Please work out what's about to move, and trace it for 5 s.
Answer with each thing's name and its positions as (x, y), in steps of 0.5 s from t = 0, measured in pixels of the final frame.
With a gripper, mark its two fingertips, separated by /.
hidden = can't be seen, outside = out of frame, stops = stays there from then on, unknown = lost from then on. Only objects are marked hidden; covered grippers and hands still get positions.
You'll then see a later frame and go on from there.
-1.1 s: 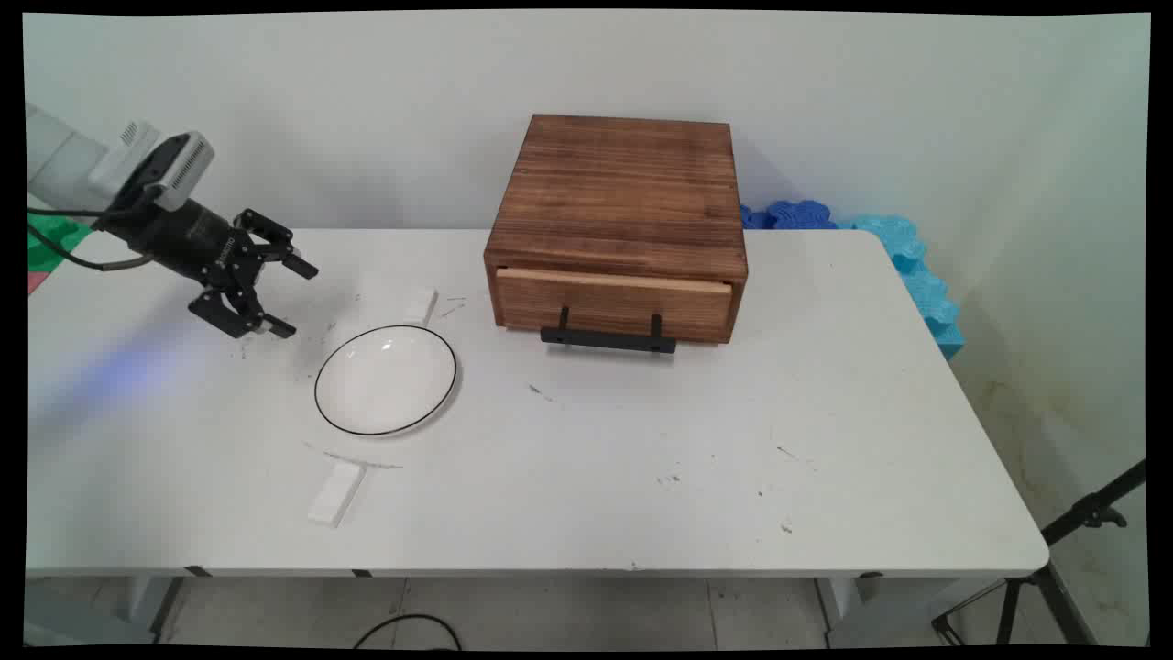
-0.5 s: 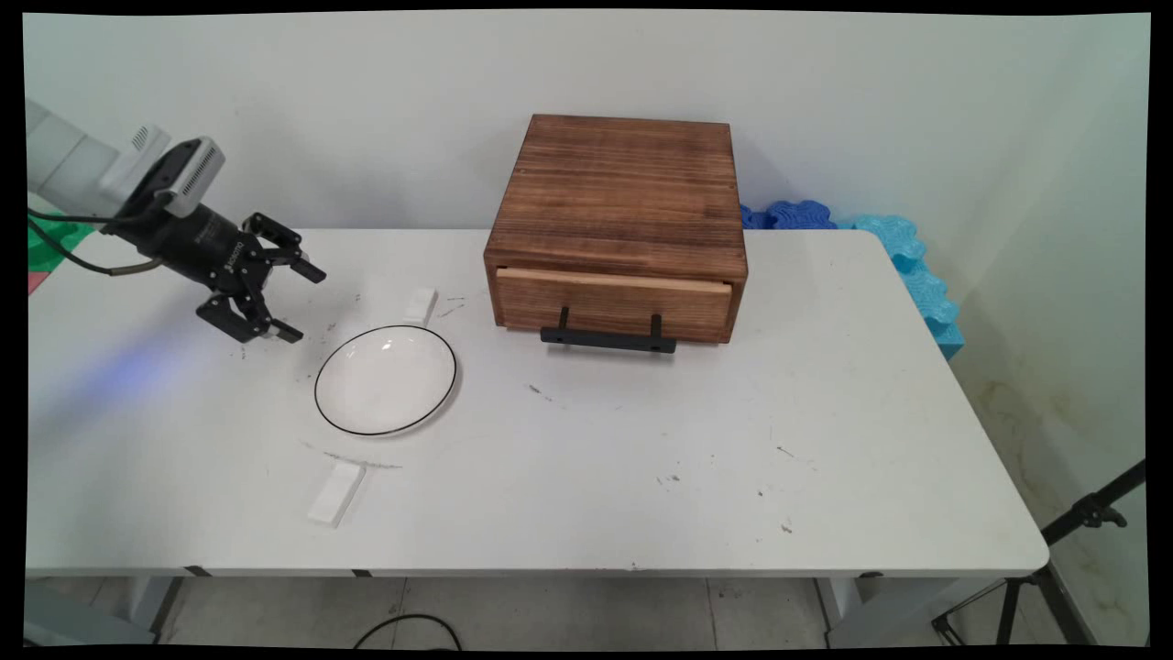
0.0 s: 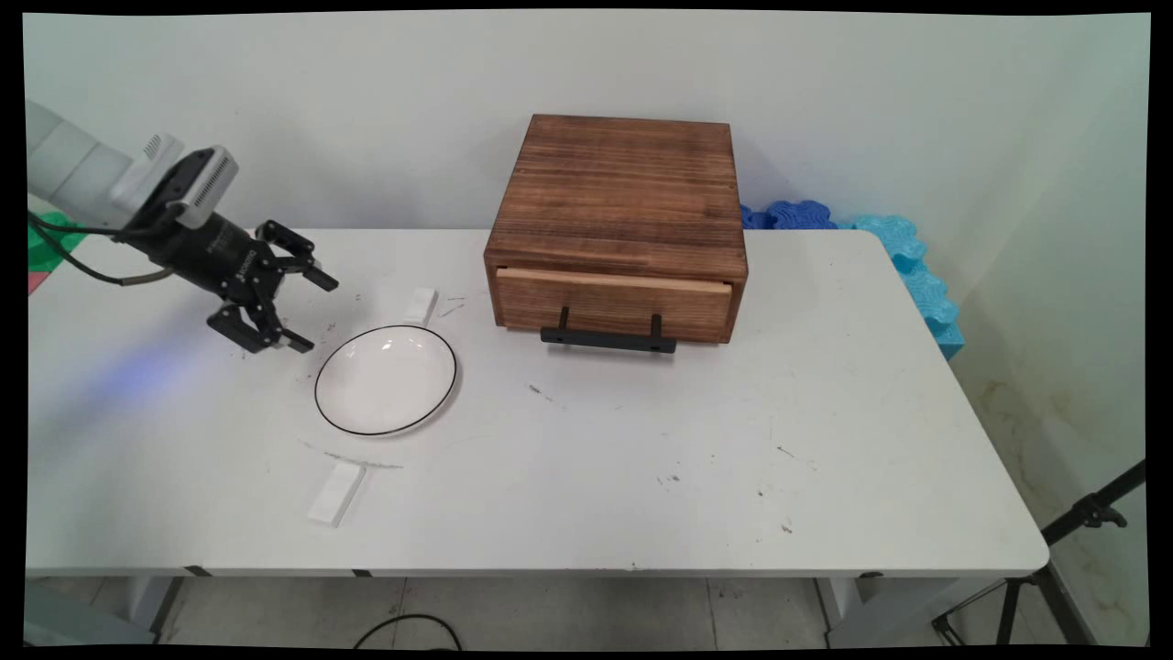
wooden drawer with black handle: (618, 255) (618, 255) (618, 255) (618, 255) (618, 255) (618, 255) (618, 255) (618, 255) (618, 259) (618, 273) (617, 284)
black robot gripper: (335, 288)/(312, 348) (372, 289)/(351, 351) (425, 286)/(410, 349) (484, 288)/(474, 352) (535, 295)/(529, 359) (570, 305)/(569, 368) (598, 314)/(600, 377) (606, 323)/(607, 387) (610, 335)/(612, 395) (609, 346)/(614, 402) (605, 363)/(607, 425)

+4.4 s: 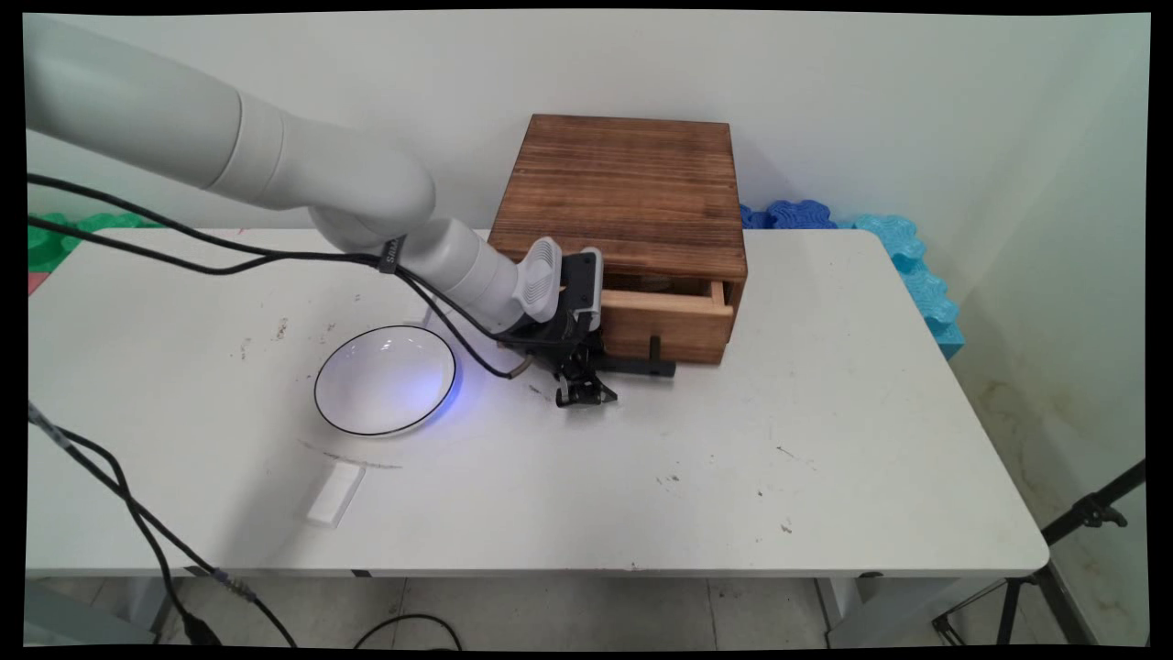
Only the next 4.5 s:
wooden drawer with black handle: (618, 271) (617, 282) (616, 292) (616, 301) (614, 309) (614, 321) (613, 335) (611, 351) (609, 366) (607, 383)
metal fork: hidden hidden hidden (605, 320) (604, 327) (602, 340) (600, 356) (598, 372) (596, 388) (593, 405)
metal table knife: hidden hidden hidden hidden (614, 279) (613, 286) (611, 300) (609, 314) (607, 327) (604, 340)
black robot gripper: (610, 343)/(616, 398) (606, 360)/(608, 421) (602, 377)/(601, 443) (597, 390)/(594, 462) (593, 400)/(589, 476) (590, 416)/(585, 494) (584, 435)/(578, 516) (577, 456)/(570, 540) (571, 474)/(562, 562) (564, 496)/(553, 589)

